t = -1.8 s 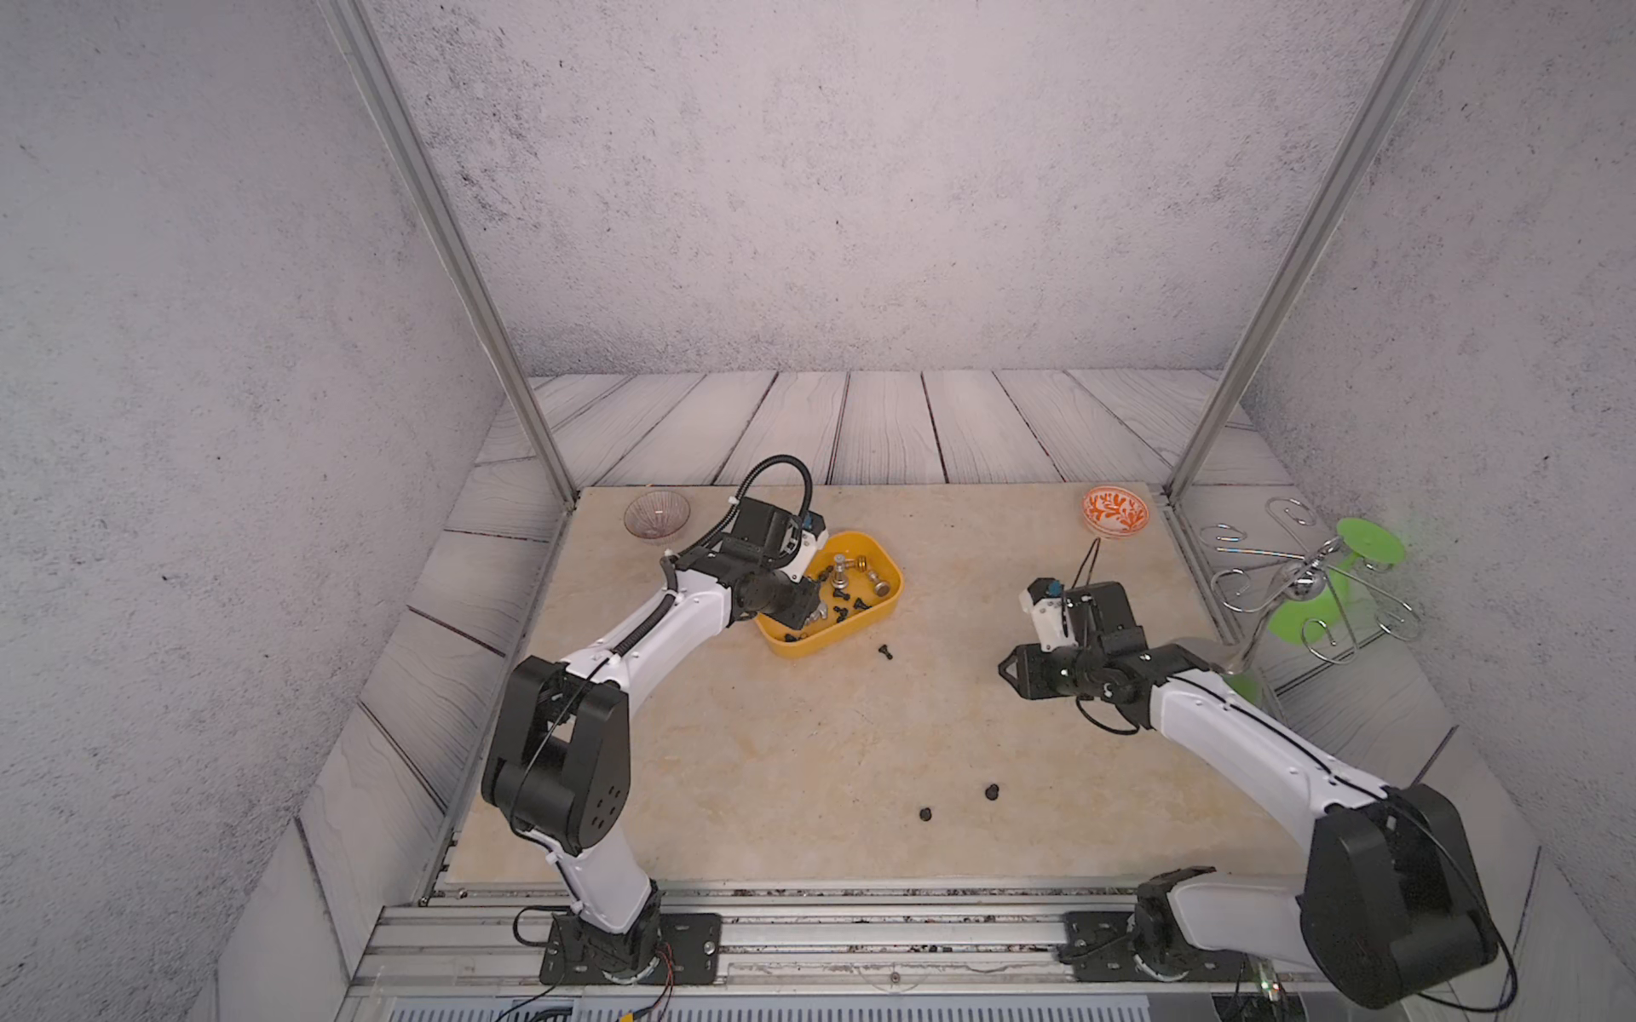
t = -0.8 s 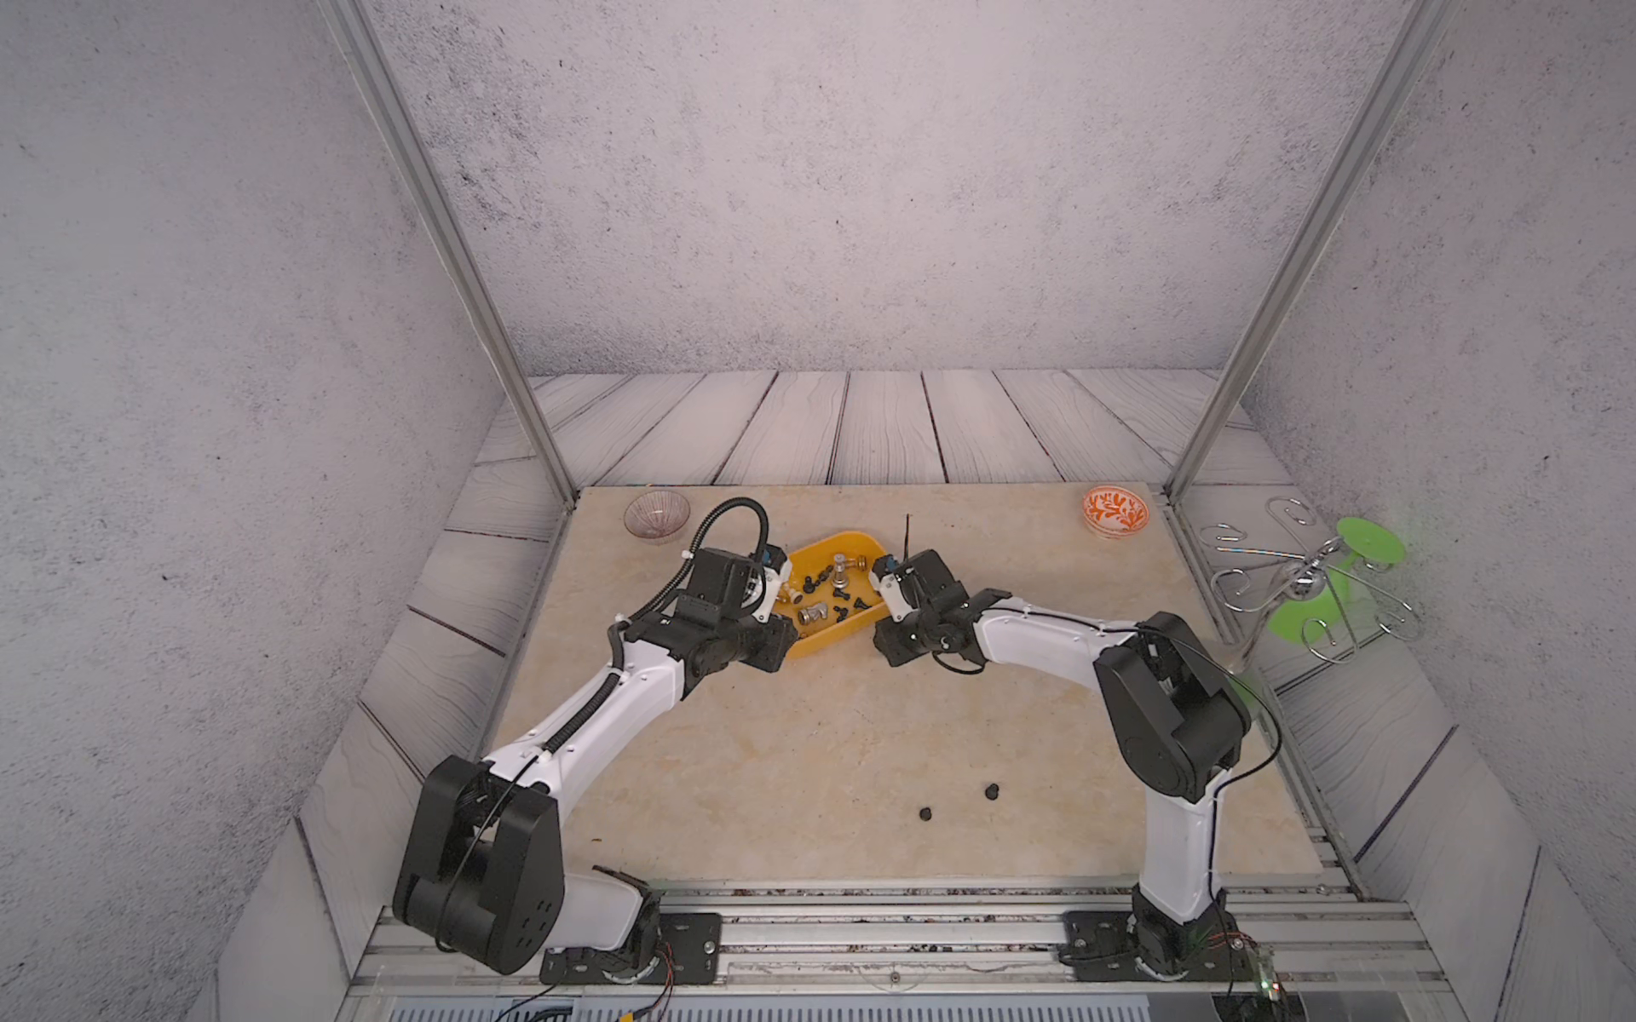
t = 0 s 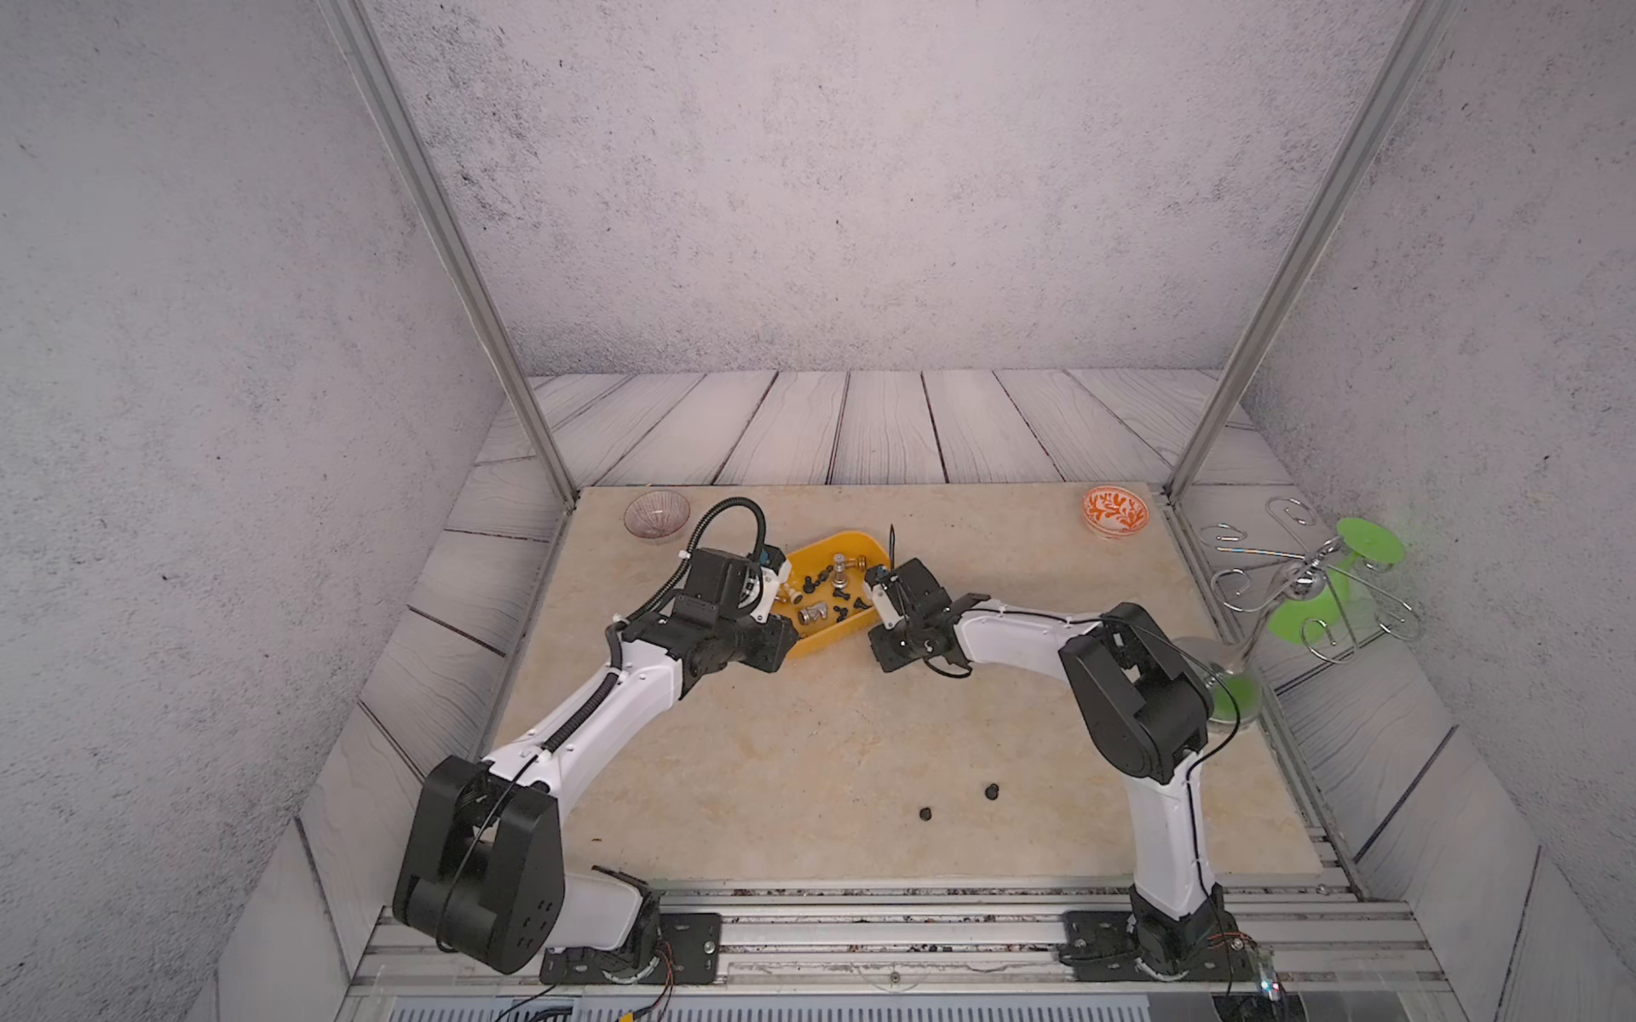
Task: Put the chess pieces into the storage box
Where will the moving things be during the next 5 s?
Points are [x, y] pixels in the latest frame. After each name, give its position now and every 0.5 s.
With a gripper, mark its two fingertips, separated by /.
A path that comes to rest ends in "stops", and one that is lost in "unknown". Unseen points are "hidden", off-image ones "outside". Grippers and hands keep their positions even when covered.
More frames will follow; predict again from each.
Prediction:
robot's left gripper: [773, 630]/[795, 636] [771, 629]/[793, 636] [770, 629]/[792, 636] [769, 630]/[791, 637] [767, 638]/[790, 645] [769, 639]/[791, 645] [775, 643]/[797, 650] [819, 677]/[838, 692] [872, 738]/[883, 762] [913, 779]/[918, 805] [928, 795]/[932, 818]
robot's right gripper: [873, 649]/[888, 643] [877, 648]/[887, 643] [886, 643]/[896, 638] [878, 547]/[888, 543] [867, 546]/[877, 541] [867, 548]/[877, 543] [881, 579]/[891, 574] [931, 593]/[942, 589] [993, 649]/[1005, 647] [1015, 664]/[1027, 664] [1024, 665]/[1036, 664]

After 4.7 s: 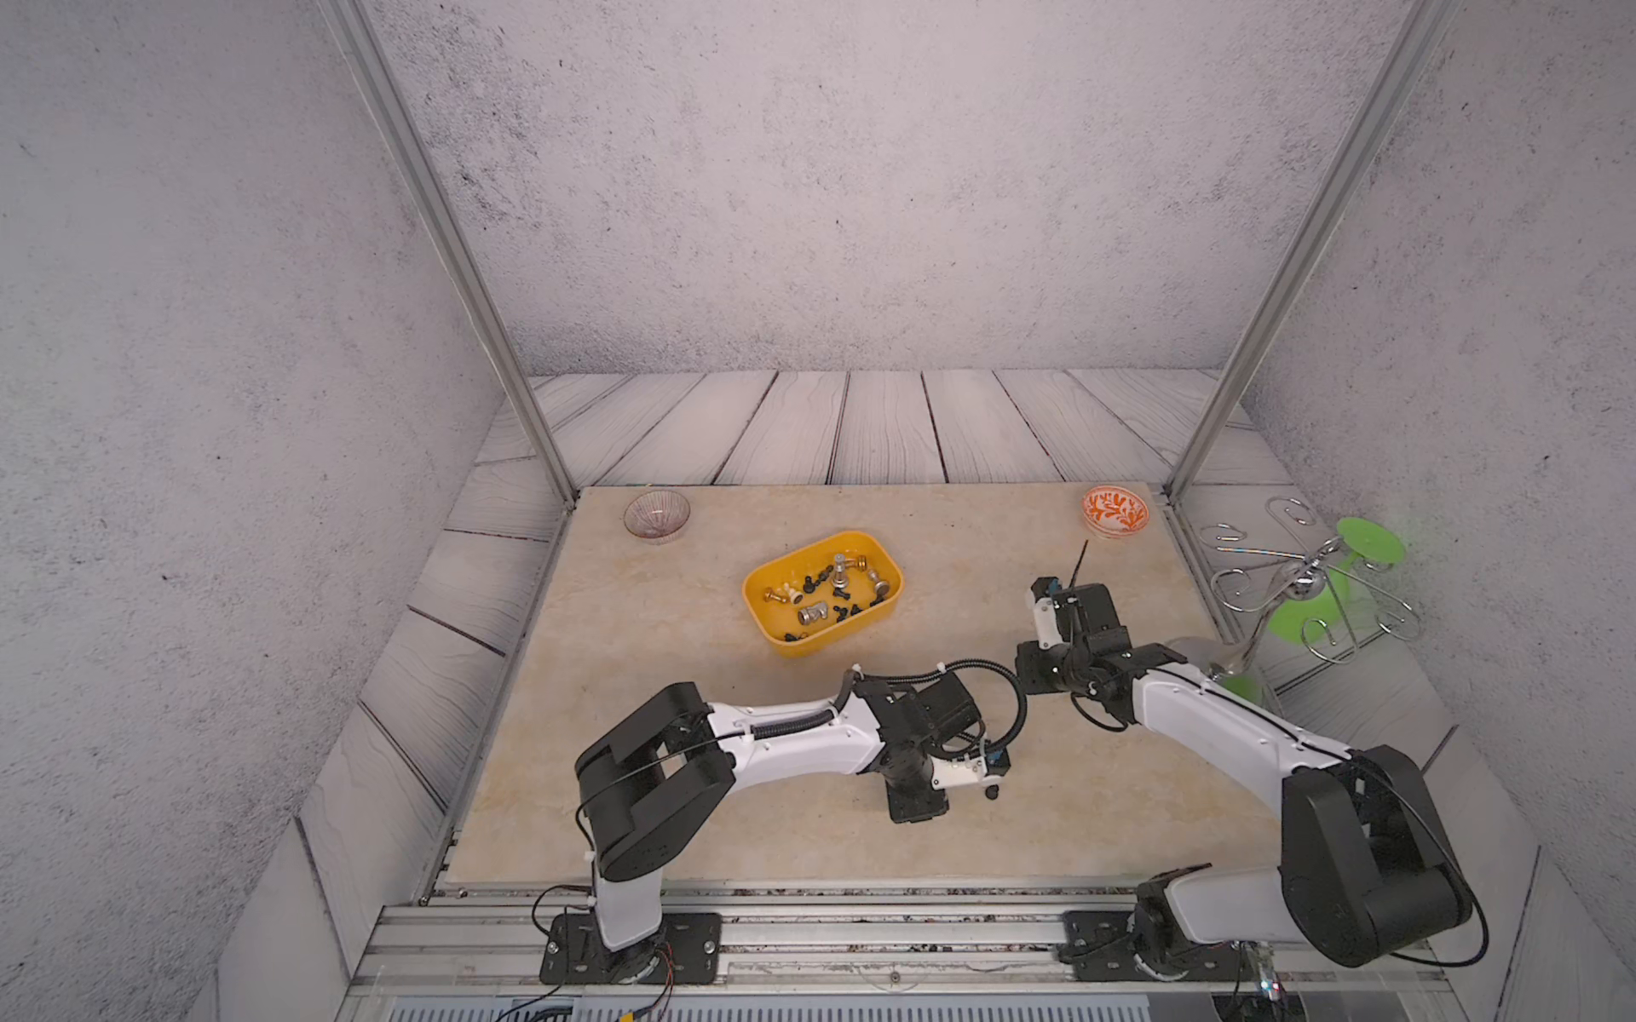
robot's left gripper: [927, 788]/[931, 814] [928, 801]/[931, 818] [929, 807]/[930, 814] [911, 725]/[914, 732] [814, 579]/[819, 583] [795, 592]/[803, 597] [794, 579]/[809, 585] [797, 563]/[814, 569] [792, 594]/[809, 600] [790, 616]/[807, 621] [789, 627]/[806, 632]
robot's right gripper: [1017, 664]/[1029, 663] [1027, 665]/[1039, 665] [1029, 664]/[1040, 664] [1028, 665]/[1040, 665] [1029, 657]/[1041, 656] [1033, 659]/[1045, 659] [1039, 662]/[1051, 662] [1040, 666]/[1053, 667] [1033, 703]/[1046, 705] [1000, 742]/[1015, 742] [991, 772]/[1006, 770]

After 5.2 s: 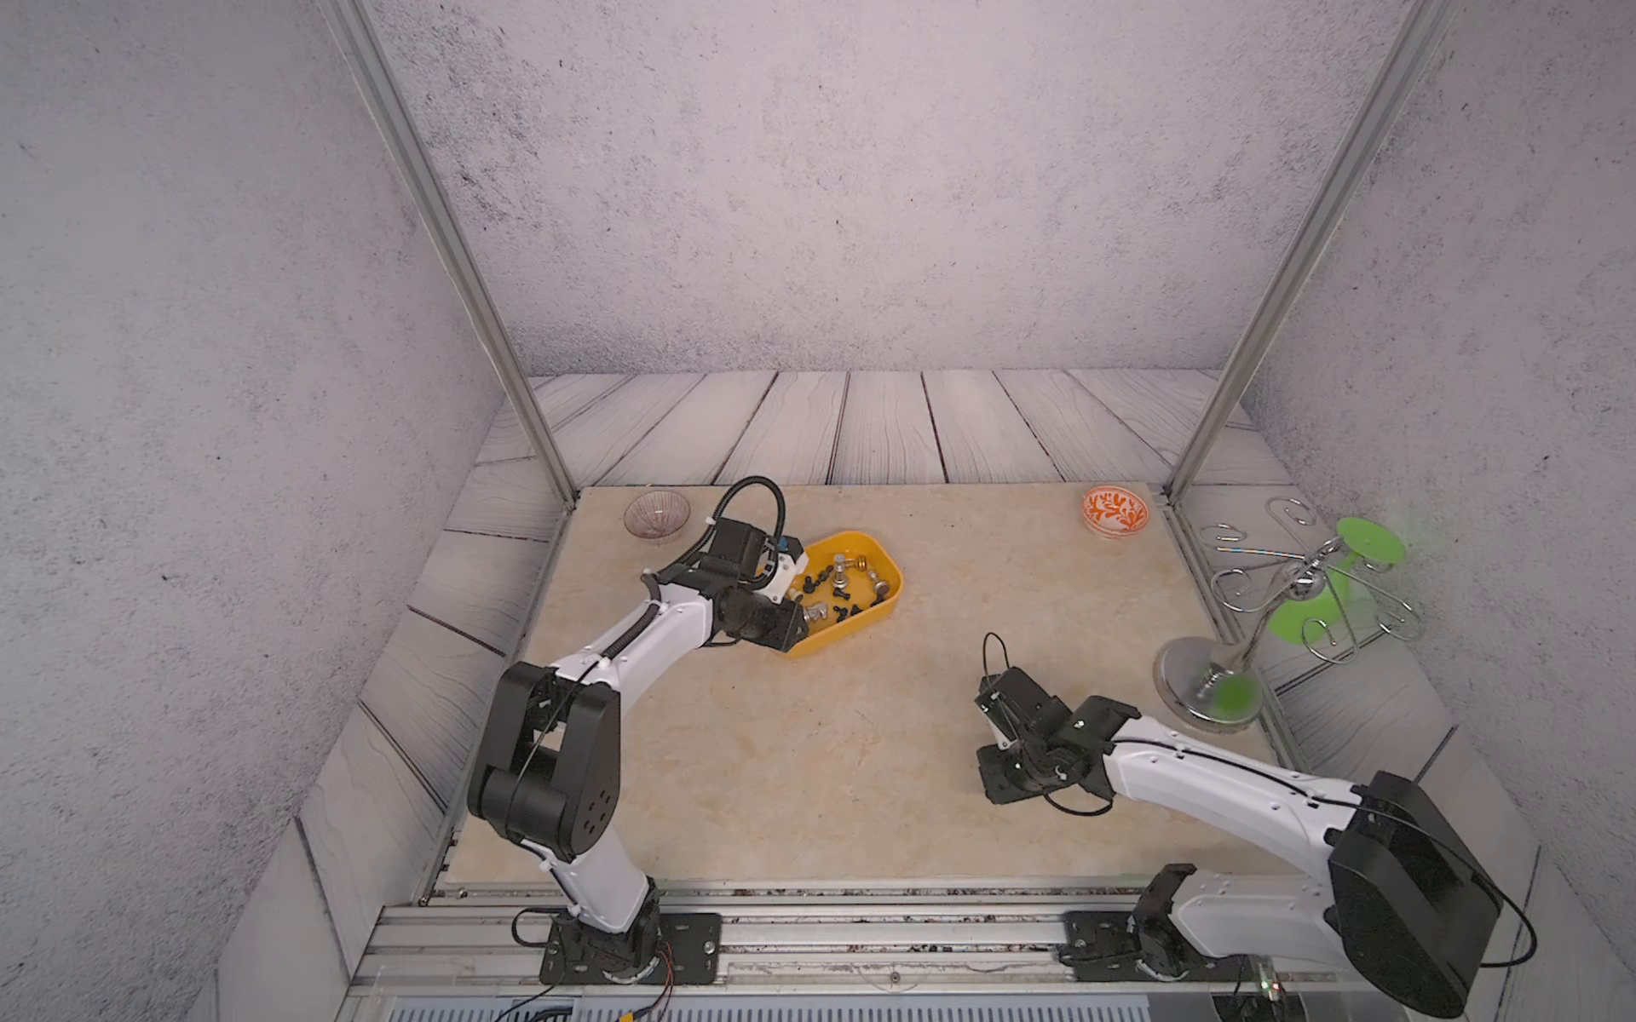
robot's left gripper: [789, 628]/[806, 633] [788, 630]/[805, 635] [788, 630]/[805, 635] [787, 628]/[804, 633] [787, 628]/[804, 633] [786, 622]/[802, 627] [771, 625]/[789, 631] [773, 631]/[791, 636] [773, 628]/[791, 633] [766, 624]/[784, 630] [721, 619]/[744, 623]
robot's right gripper: [989, 780]/[1004, 777] [986, 784]/[1000, 781] [986, 786]/[1000, 783] [988, 788]/[999, 786] [989, 787]/[997, 786] [950, 714]/[958, 712] [879, 599]/[886, 596] [864, 562]/[871, 559] [870, 558]/[886, 551] [886, 579]/[907, 568] [1006, 570]/[1052, 561]

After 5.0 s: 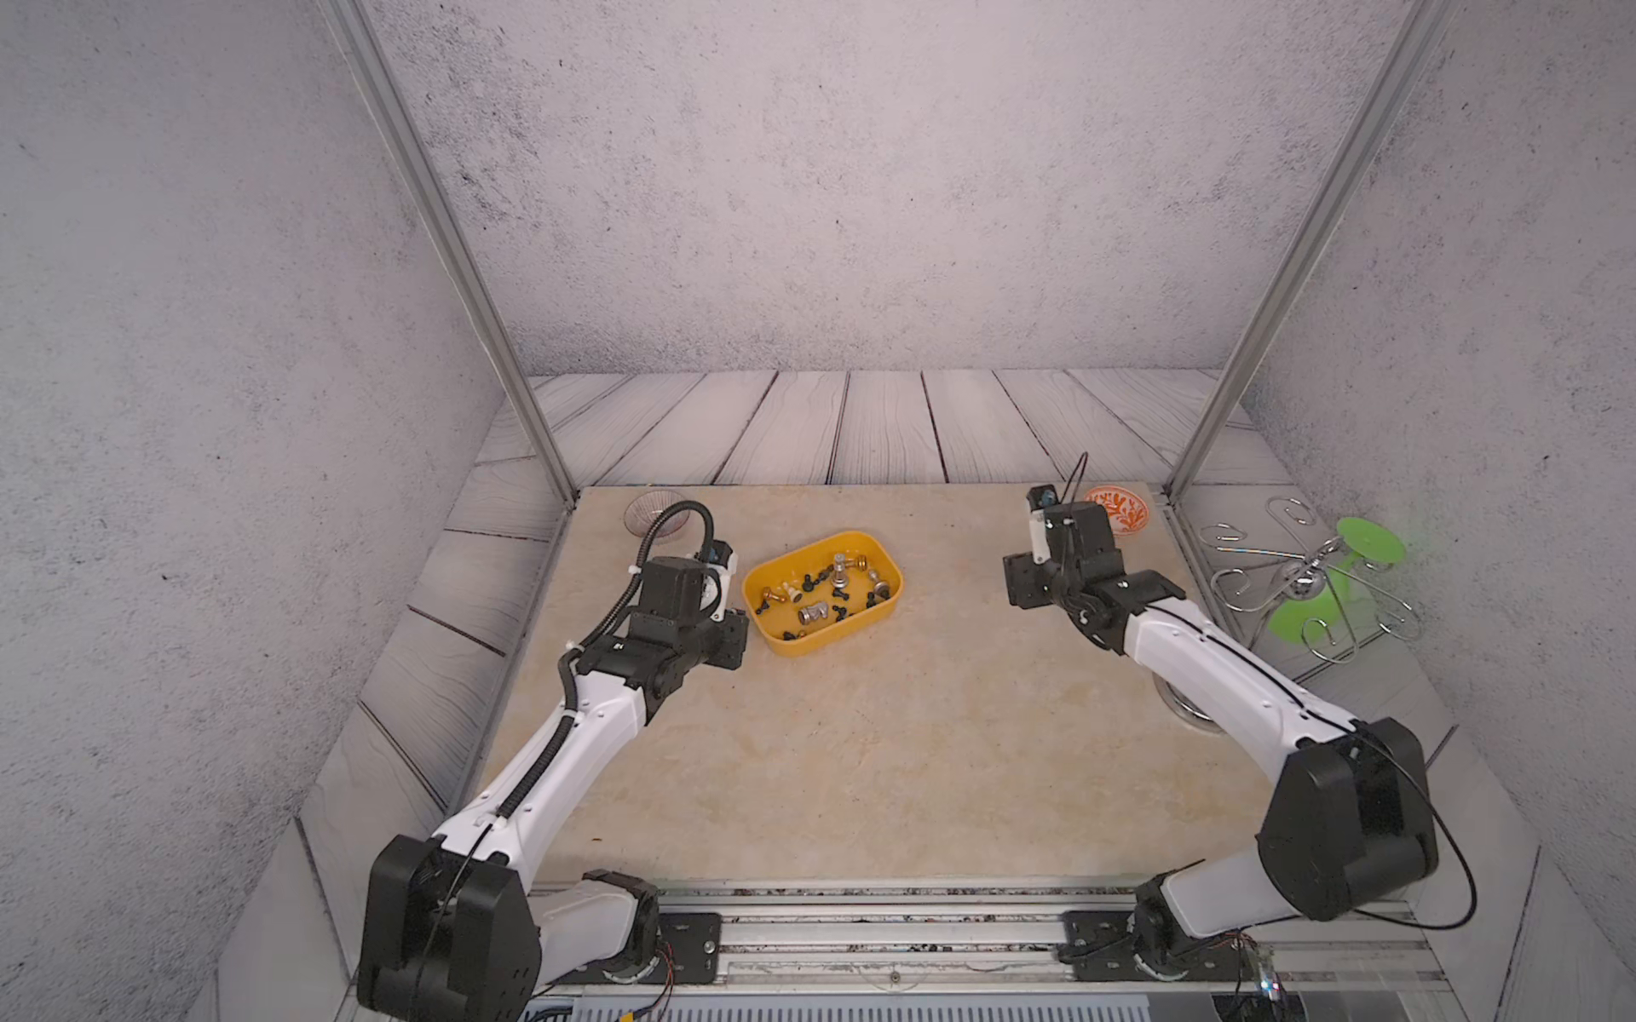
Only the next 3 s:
robot's left gripper: [721, 619]/[744, 623] [617, 660]/[648, 654] [628, 623]/[658, 619] [611, 636]/[674, 627] stops
robot's right gripper: [1006, 570]/[1052, 561] [1058, 648]/[1124, 645] [1077, 619]/[1142, 624] stops

